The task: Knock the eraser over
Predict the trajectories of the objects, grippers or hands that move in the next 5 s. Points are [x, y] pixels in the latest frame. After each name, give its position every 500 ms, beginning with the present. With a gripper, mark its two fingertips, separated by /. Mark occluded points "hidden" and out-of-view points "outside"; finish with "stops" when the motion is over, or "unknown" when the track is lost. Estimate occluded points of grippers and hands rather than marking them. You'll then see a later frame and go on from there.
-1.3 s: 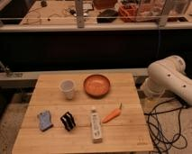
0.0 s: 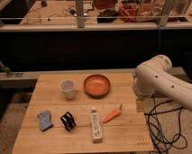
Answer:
robot's right gripper: [140, 112]/[134, 90] [133, 113]/[127, 91] [127, 115]/[119, 93] [121, 117]/[111, 95] [116, 120]/[105, 98] [111, 122]/[100, 101] [107, 123]/[95, 103] [105, 124]/[92, 104] [102, 123]/[91, 107] [95, 118]/[92, 114] [91, 119]/[90, 117]

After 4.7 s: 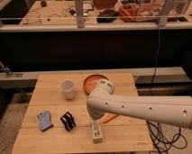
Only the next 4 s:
black and white striped eraser: [68, 121] [68, 121] [68, 121] [68, 121] [68, 121] [68, 122] [66, 119] [60, 117] [61, 116]
robot's right gripper: [93, 118]/[92, 116] [90, 120]/[88, 118] [86, 123]/[84, 121] [81, 125]/[80, 123] [77, 126]/[76, 124] [73, 126]/[71, 124] [69, 126]/[67, 124] [67, 125]/[65, 123] [65, 122]/[64, 121]

